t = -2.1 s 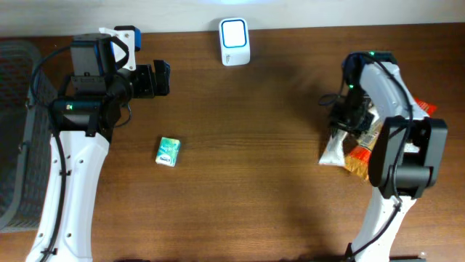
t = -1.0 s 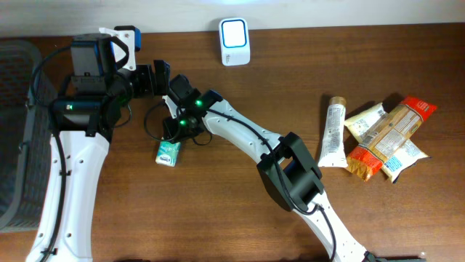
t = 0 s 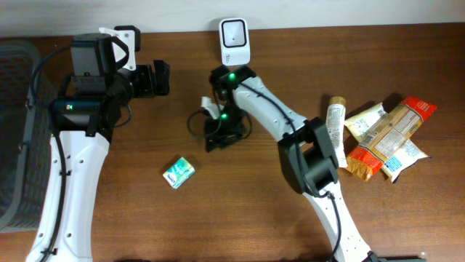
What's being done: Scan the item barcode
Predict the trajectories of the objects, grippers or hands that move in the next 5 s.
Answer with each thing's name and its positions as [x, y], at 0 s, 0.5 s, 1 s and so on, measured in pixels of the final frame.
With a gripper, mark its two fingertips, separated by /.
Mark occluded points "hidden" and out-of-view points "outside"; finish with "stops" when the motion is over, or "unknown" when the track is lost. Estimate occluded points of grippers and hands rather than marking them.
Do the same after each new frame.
small green tissue pack: [179, 172] [179, 173] [182, 175] [182, 175] [179, 173] [179, 174] [186, 165] [225, 128] [239, 131] [239, 100] [244, 12]
robot's right gripper: [207, 151]/[218, 148] [187, 163]/[191, 156] [189, 166]/[202, 153] [187, 175]/[191, 167] [189, 168]/[189, 167] [193, 146]/[208, 136] [184, 173]/[184, 172] [244, 132]/[245, 132] [239, 130]/[247, 130] [249, 104]/[249, 104] [250, 10]/[250, 9]

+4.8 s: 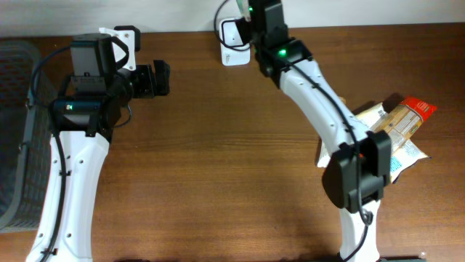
small green tissue pack: [245, 6] [243, 21] hidden hidden [363, 130] [352, 140] stops
robot's left gripper: [127, 67]/[167, 66] [127, 68]/[167, 66] [127, 67]/[167, 66] [127, 68]/[167, 67] [127, 67]/[167, 66] [127, 68]/[167, 66] [127, 68]/[167, 66] [127, 67]/[167, 66] [127, 67]/[167, 66] [120, 76]/[162, 75] [111, 156]/[152, 156]
robot's right gripper: [252, 4]/[252, 4] [250, 24]/[250, 24] [241, 36]/[241, 36] [369, 75]/[369, 75] [351, 111]/[386, 128] [303, 92]/[334, 103] [372, 107]/[429, 100] [336, 151]/[377, 146] [326, 159]/[363, 154] stops

